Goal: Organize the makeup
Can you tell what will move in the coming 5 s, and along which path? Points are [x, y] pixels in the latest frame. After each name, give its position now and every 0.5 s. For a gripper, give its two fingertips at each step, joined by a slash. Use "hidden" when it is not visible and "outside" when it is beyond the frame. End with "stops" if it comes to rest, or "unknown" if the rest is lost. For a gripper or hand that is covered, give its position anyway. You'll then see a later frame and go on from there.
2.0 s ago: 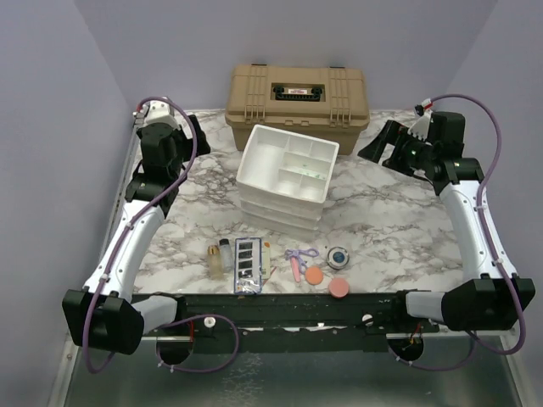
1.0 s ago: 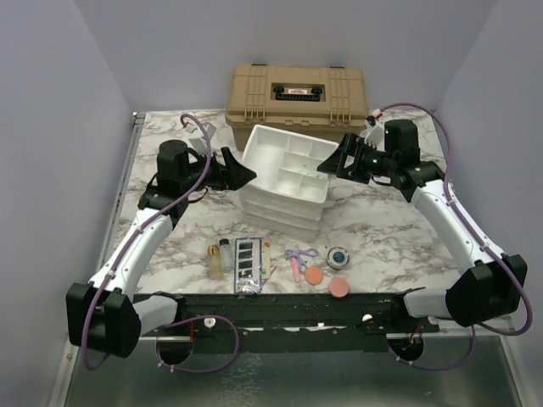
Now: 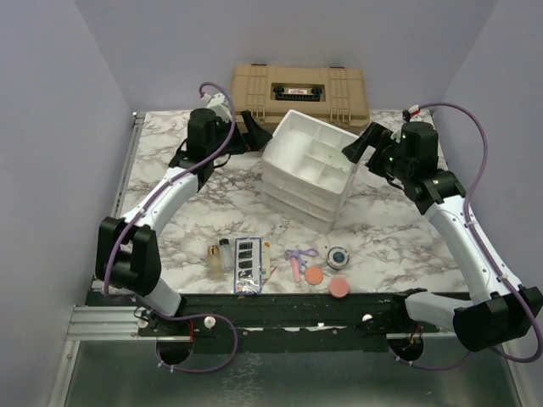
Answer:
white plastic drawer organizer: [309, 170] [309, 170] [309, 170] [312, 167] [318, 164] [319, 163] [319, 163] [320, 162] stops
clear plastic drawer: [305, 187] [305, 187] [305, 187] [309, 185] [314, 182] [316, 181] [316, 181] [318, 179] stops
robot's left gripper: [249, 138]/[271, 135] [227, 162]/[246, 156] [263, 180]/[276, 182] [292, 184]/[307, 187] [304, 182]/[318, 184] [287, 200]/[302, 206] [302, 209]/[314, 214] [307, 203]/[318, 205] [313, 191]/[322, 194] [318, 181]/[324, 181] [315, 182]/[317, 181]
robot's right gripper: [344, 150]/[369, 161] [339, 147]/[362, 153] [325, 160]/[343, 161] [328, 160]/[349, 162] [326, 157]/[347, 162] [326, 156]/[346, 161] [326, 155]/[346, 161] [326, 156]/[346, 162] stops

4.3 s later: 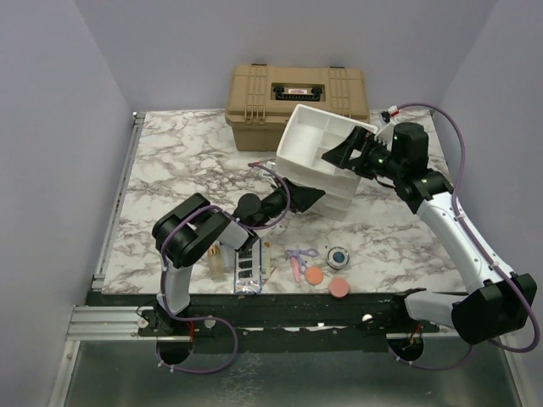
white plastic drawer organizer: [323, 160] [324, 160] [324, 159] [325, 158] [324, 158] [324, 158] [325, 158] [327, 160] [329, 163] [331, 165] [333, 167]
robot's left gripper: [315, 187]/[323, 189] [317, 182]/[319, 182] [315, 180]/[318, 179] [320, 178]/[322, 177] [318, 179]/[318, 179] [309, 184]/[310, 184] [277, 138]/[298, 148] [273, 140]/[295, 145] [283, 142]/[293, 146] [288, 143]/[297, 148] [307, 124]/[323, 130]
robot's right gripper: [325, 155]/[345, 163] [325, 158]/[345, 166] [325, 158]/[345, 167] [326, 159]/[346, 167] [340, 148]/[365, 154] [351, 142]/[379, 151] [348, 154]/[373, 159] [352, 153]/[376, 159] [371, 104]/[396, 110] [347, 121]/[361, 121] [372, 133]/[396, 138]

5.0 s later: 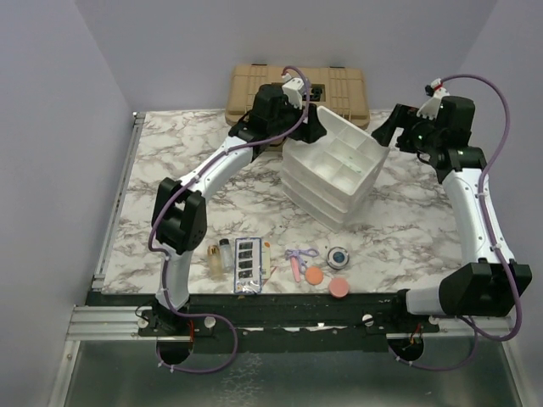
robot's left gripper: [307, 124]/[323, 130] [246, 141]/[263, 137] [253, 173]/[257, 170] [294, 196]/[298, 191] [307, 186]/[311, 180] [314, 181]/[318, 176] [318, 180]/[321, 177] [315, 184]/[318, 182] [309, 192]/[312, 189] [303, 200]/[305, 198] [299, 204]/[302, 200]
robot's right gripper: [373, 133]/[396, 138] [366, 128]/[387, 129] [352, 140]/[369, 139] [343, 147]/[358, 146] [341, 149]/[356, 149] [339, 154]/[353, 155] [340, 154]/[356, 155] [343, 145]/[361, 147] stops

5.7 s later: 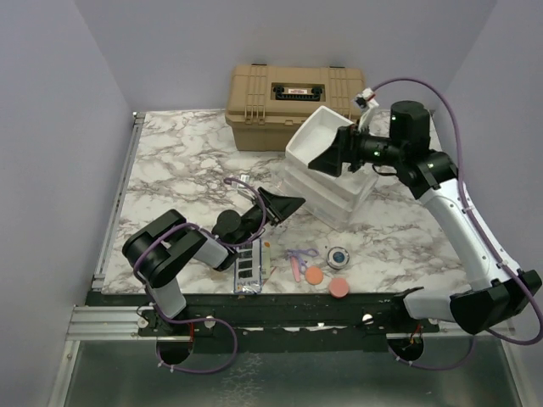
white plastic drawer organizer: [333, 165] [334, 165] [335, 165] [336, 165] [339, 165] [342, 165] [346, 164] [350, 163] stops
robot's left gripper: [300, 202]/[304, 198] [292, 217]/[296, 216] [272, 209]/[285, 213] [235, 218]/[257, 215] [223, 224]/[247, 220] [222, 224]/[246, 219] [220, 225]/[247, 219] [221, 224]/[248, 219] [214, 221]/[241, 213] [199, 219]/[225, 208] [198, 219]/[224, 207]
robot's right gripper: [311, 163]/[326, 156] [288, 190]/[307, 183] [282, 198]/[302, 190] [289, 187]/[311, 177] [279, 170]/[303, 163] [282, 172]/[307, 165] [280, 175]/[304, 167] [284, 173]/[310, 166] [285, 195]/[302, 183] [293, 265]/[304, 243] [294, 265]/[297, 239]

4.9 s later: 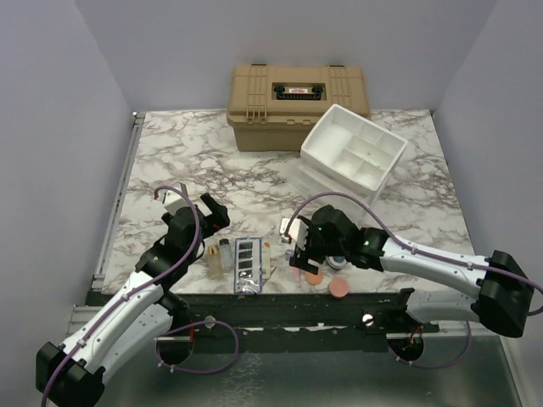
purple eyelash curler: [300, 257] hidden hidden [300, 257] [300, 257] [300, 257] [300, 256] [300, 254] [300, 253] [299, 233] [297, 209]
robot's right gripper: [294, 264]/[298, 238] [292, 265]/[296, 240] [290, 259]/[294, 236] [291, 255]/[292, 241] [287, 248]/[288, 240] [285, 251]/[287, 234] [287, 252]/[288, 234] [290, 259]/[290, 243] [286, 249]/[286, 242] [278, 230]/[279, 221] [280, 215]/[282, 207]

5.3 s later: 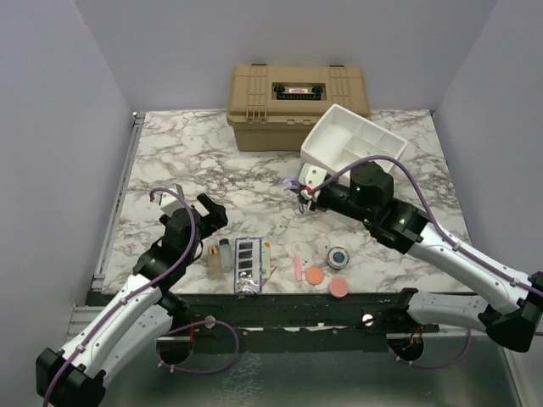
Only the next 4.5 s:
purple eyelash curler: [296, 193] [319, 180] [320, 181] [318, 182] [317, 182] [317, 182] [316, 183] stops
robot's left gripper: [198, 219]/[222, 207] [198, 220]/[223, 207] [198, 220]/[223, 208] [198, 221]/[223, 208] [199, 221]/[224, 208] [199, 222]/[224, 210] [200, 222]/[224, 210] [209, 218]/[233, 207] [258, 182]/[277, 178] [266, 181]/[284, 177]
robot's right gripper: [291, 187]/[294, 178] [317, 170]/[321, 163] [316, 173]/[320, 166] [314, 174]/[321, 162] [318, 172]/[325, 162] [315, 178]/[322, 169] [310, 191]/[315, 182] [314, 176]/[324, 168] [312, 178]/[326, 177] [307, 185]/[322, 186]

